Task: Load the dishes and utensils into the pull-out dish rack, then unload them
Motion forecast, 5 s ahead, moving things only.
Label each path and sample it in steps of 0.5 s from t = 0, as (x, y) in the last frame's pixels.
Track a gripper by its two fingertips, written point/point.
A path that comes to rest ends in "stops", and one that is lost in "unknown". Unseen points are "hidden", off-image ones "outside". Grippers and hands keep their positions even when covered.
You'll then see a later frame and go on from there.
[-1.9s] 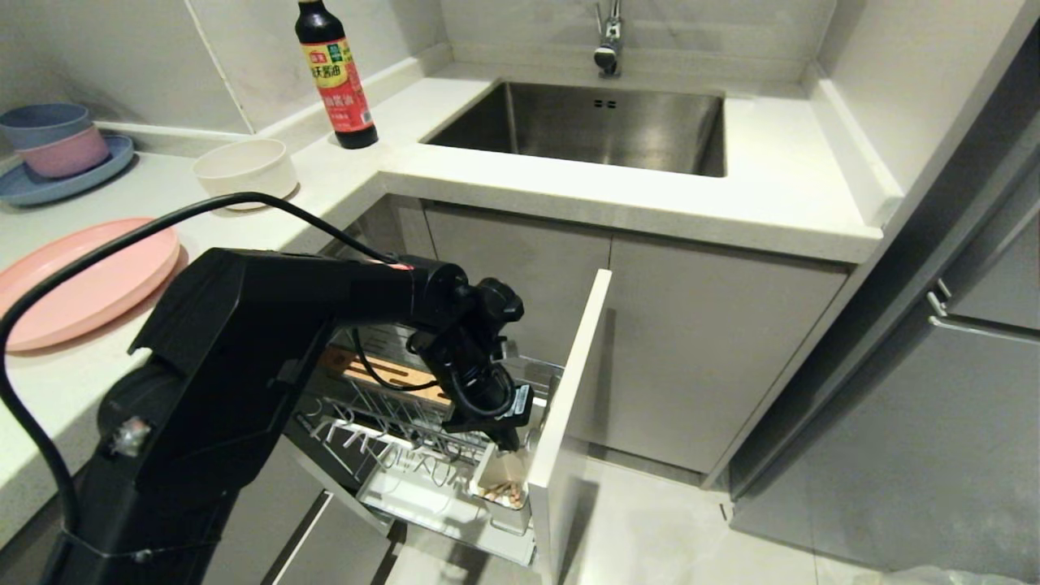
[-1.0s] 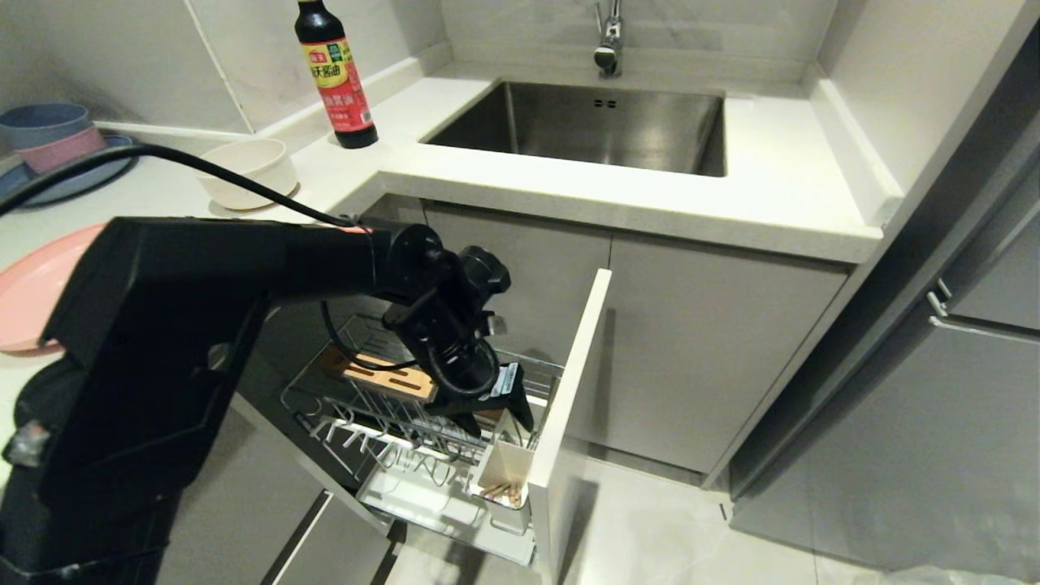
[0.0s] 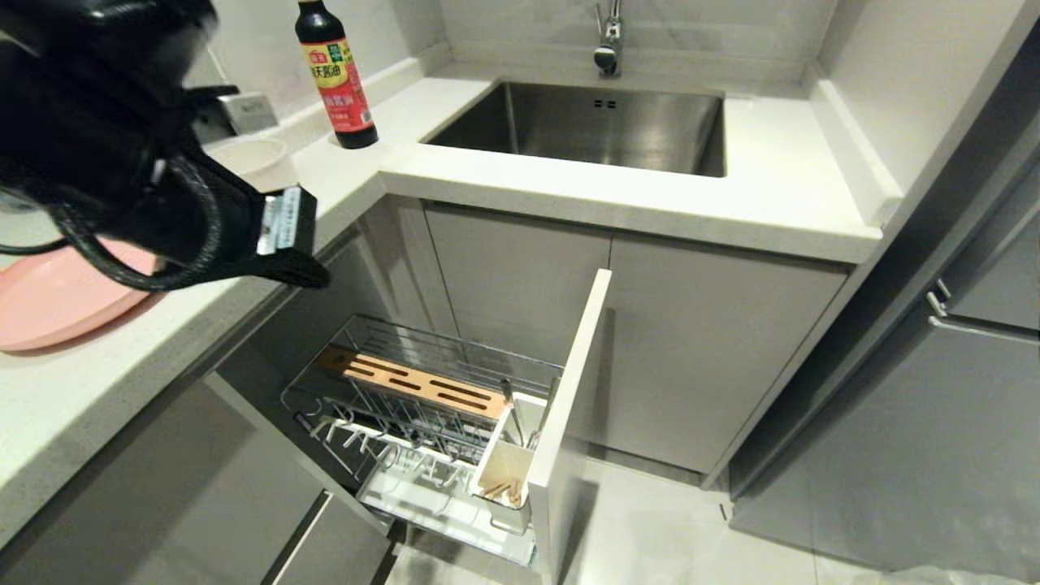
robot's left gripper: (320, 287)/(321, 287) (177, 187)/(179, 187) (136, 129)/(138, 129) (165, 140)/(204, 138) (193, 162)/(263, 159) (208, 173)/(286, 171) (214, 176)/(294, 177) (217, 181)/(298, 182) (212, 184)/(294, 185) (212, 186)/(294, 186) (223, 186)/(284, 186)

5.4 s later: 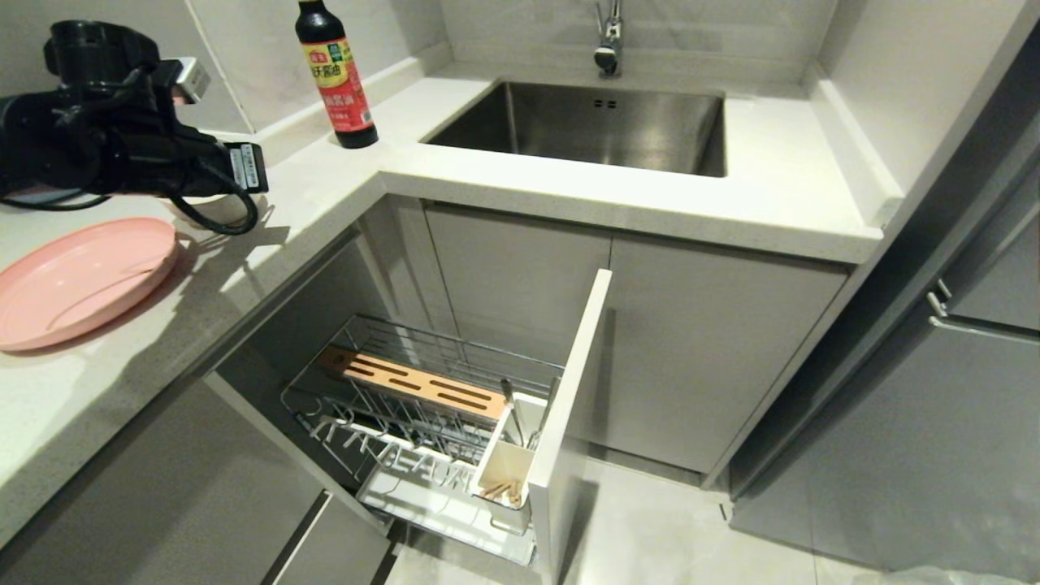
white bowl: (218, 174) (185, 136) (163, 98) (211, 88) (294, 192) (401, 248) (433, 290) (443, 312) (450, 331) stops
robot's left gripper: (253, 186)/(255, 186) (239, 167)/(240, 167) (192, 72)/(194, 72) (228, 32)/(229, 31) (286, 124)/(286, 122) (386, 200)/(386, 199) (418, 259)/(419, 257) (429, 284)/(429, 283) (438, 308)/(439, 307) stops

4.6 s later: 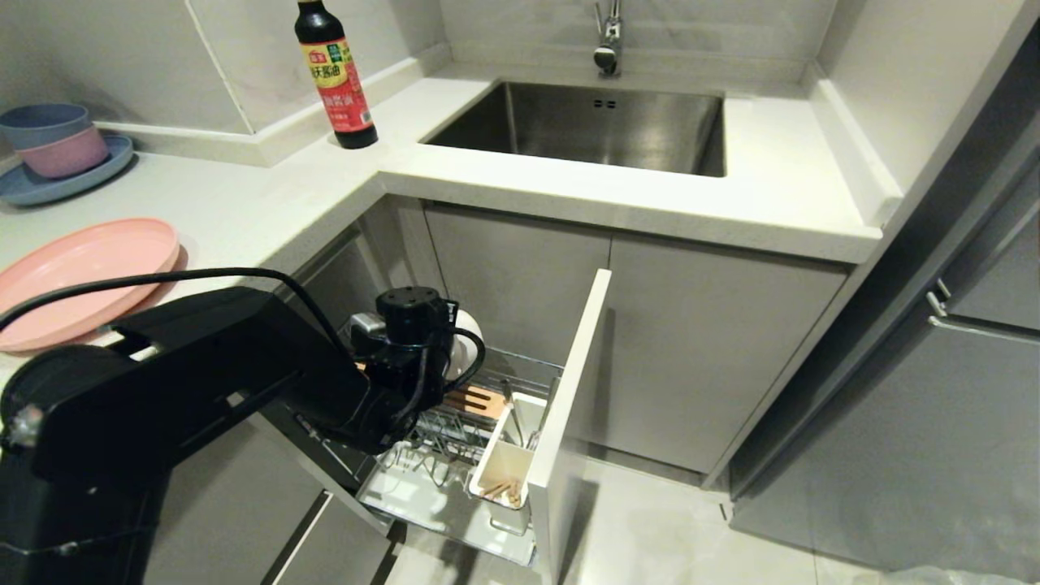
robot's left gripper: (438, 318)/(438, 318) (437, 312)/(437, 311) (439, 318)/(439, 317) (441, 324)/(441, 324) (442, 328)/(442, 328) (435, 345)/(440, 311) (411, 349)/(419, 293) (405, 327)/(406, 324) (392, 299)/(393, 298) (161, 170)/(163, 168) outside

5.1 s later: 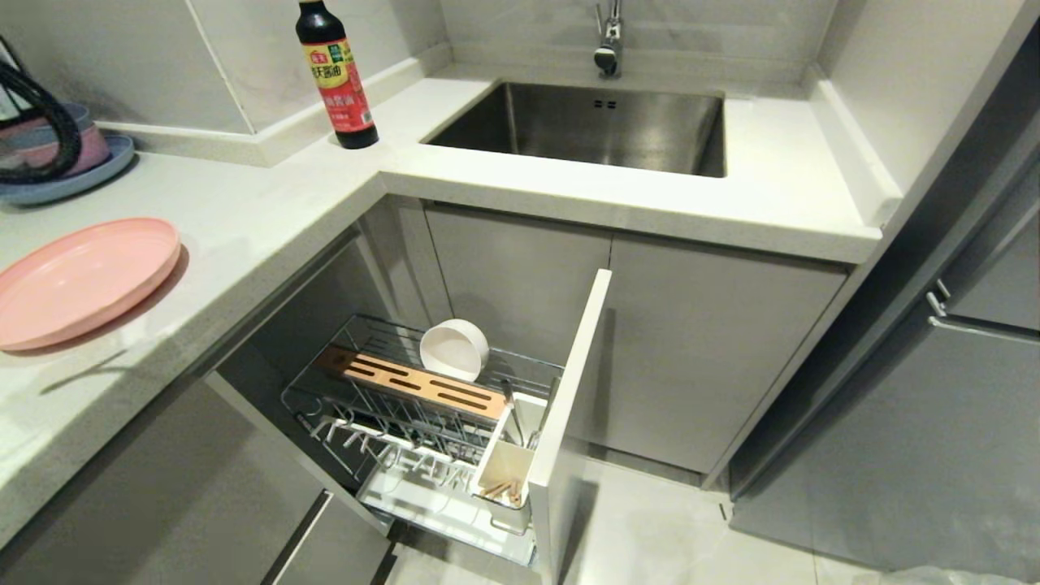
pink plate: (75, 283) (75, 283) (75, 283) (75, 283) (75, 283) (75, 283) (75, 283) (63, 288) (32, 291) (54, 243) (76, 195)
robot's left gripper: outside (45, 230)/(97, 218) (72, 244)/(160, 217) (78, 265)/(175, 233) (82, 271)/(183, 236) (87, 274)/(189, 238) (93, 278)/(193, 241) (120, 264)/(166, 247) (130, 243)/(132, 242) (111, 186)/(113, 185) (101, 75)/(104, 73)

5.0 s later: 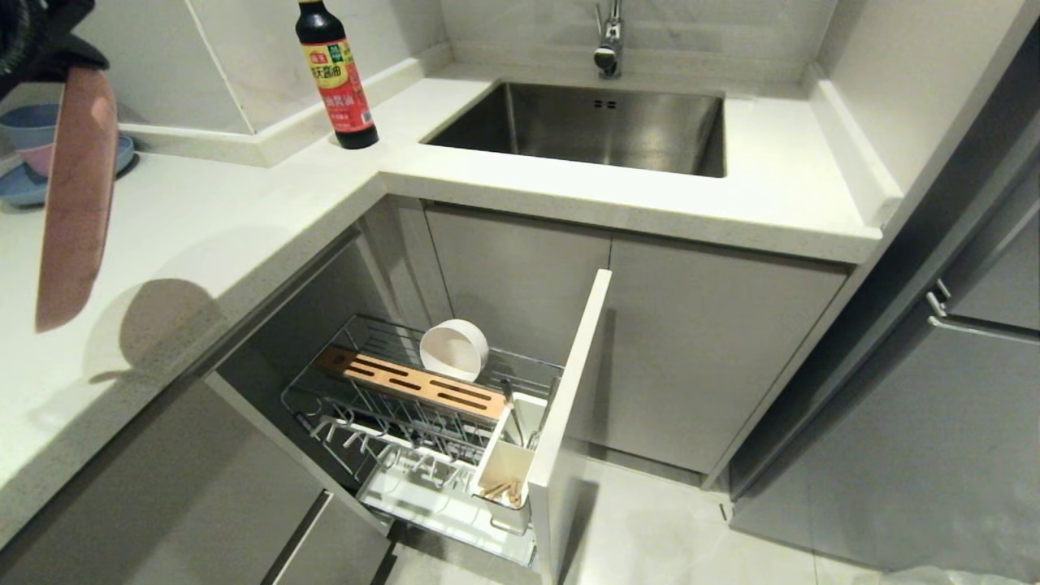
pink plate: (76, 195) (197, 191) (372, 307) (396, 343) (418, 376) (428, 387) stops
robot's left gripper: (101, 75)/(104, 73) (203, 27)/(204, 23) (356, 189)/(357, 186) (373, 270)/(373, 268) (386, 305)/(386, 303) (393, 323)/(393, 322) stops

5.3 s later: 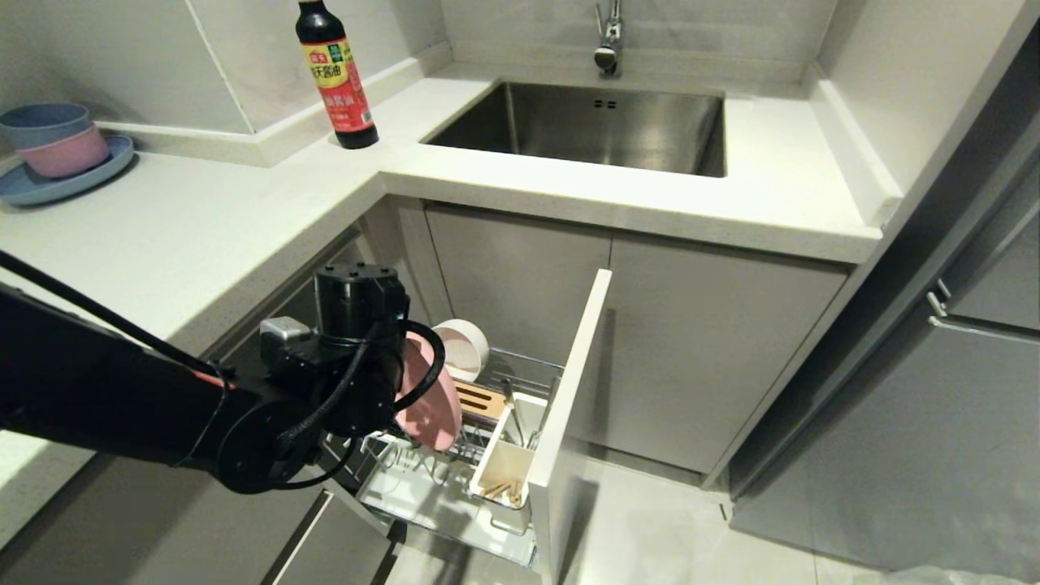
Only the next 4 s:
pink plate: (424, 387) (426, 376) (436, 380) (436, 386) (437, 393) (439, 400) (442, 405) (440, 410) (438, 413)
robot's left gripper: (385, 326)/(386, 324) (387, 319)/(387, 318) (393, 326)/(393, 324) (394, 339)/(394, 337) (397, 350)/(397, 349) (401, 358)/(402, 357) (405, 359)/(406, 358) (405, 359)/(405, 358) (398, 374)/(405, 338)

